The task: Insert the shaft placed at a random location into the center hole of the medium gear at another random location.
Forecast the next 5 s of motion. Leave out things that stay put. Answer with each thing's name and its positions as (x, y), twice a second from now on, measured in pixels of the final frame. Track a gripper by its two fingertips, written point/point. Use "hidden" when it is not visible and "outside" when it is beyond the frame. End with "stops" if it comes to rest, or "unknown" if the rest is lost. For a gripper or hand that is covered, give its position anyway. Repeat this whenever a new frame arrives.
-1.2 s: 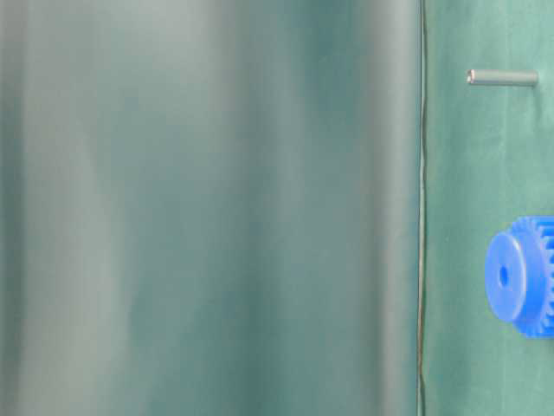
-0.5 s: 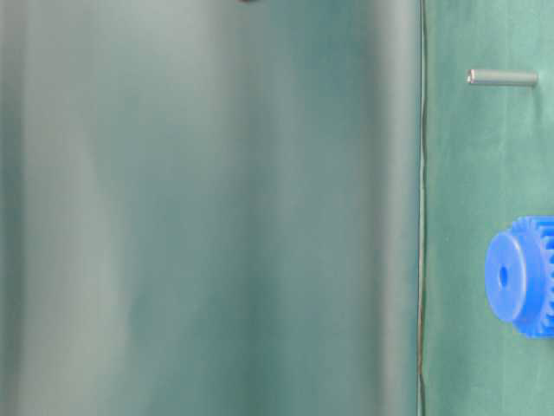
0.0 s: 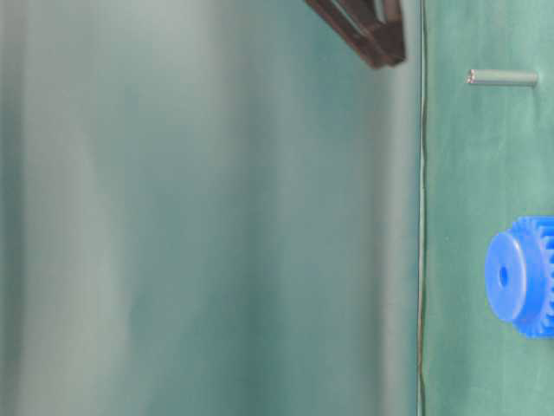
metal shaft: (503, 78) (503, 78) (503, 79) (495, 78) (431, 77) (406, 90) (404, 165) (404, 257) (420, 272) (460, 276) (475, 277)
black robot gripper: (397, 62)/(377, 66) (478, 86)/(450, 84) (492, 93)/(474, 91) (476, 92)/(467, 92) (412, 91)/(404, 90) (388, 103)/(381, 103) (385, 179)/(378, 178) (383, 271)/(377, 269) (396, 288)/(390, 285) (438, 295)/(431, 291) (453, 296)/(446, 293)

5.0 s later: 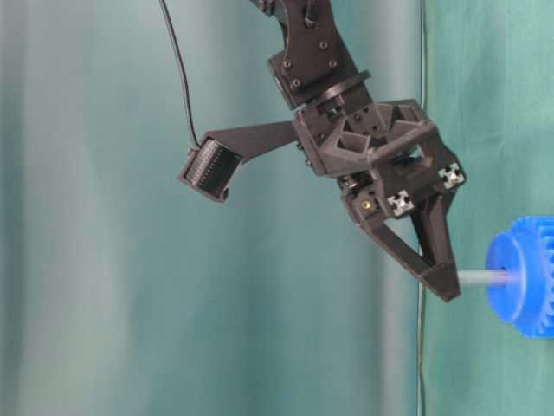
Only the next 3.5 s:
metal shaft: (475, 277) (502, 276) (514, 276) hidden hidden (523, 276) stops
black robot gripper: (453, 296)/(446, 293) (478, 294)/(470, 290) (491, 294)/(482, 290) (500, 293)/(492, 289) (488, 301)/(470, 289) (475, 309)/(448, 289) (396, 288)/(380, 276) (353, 256)/(348, 253)

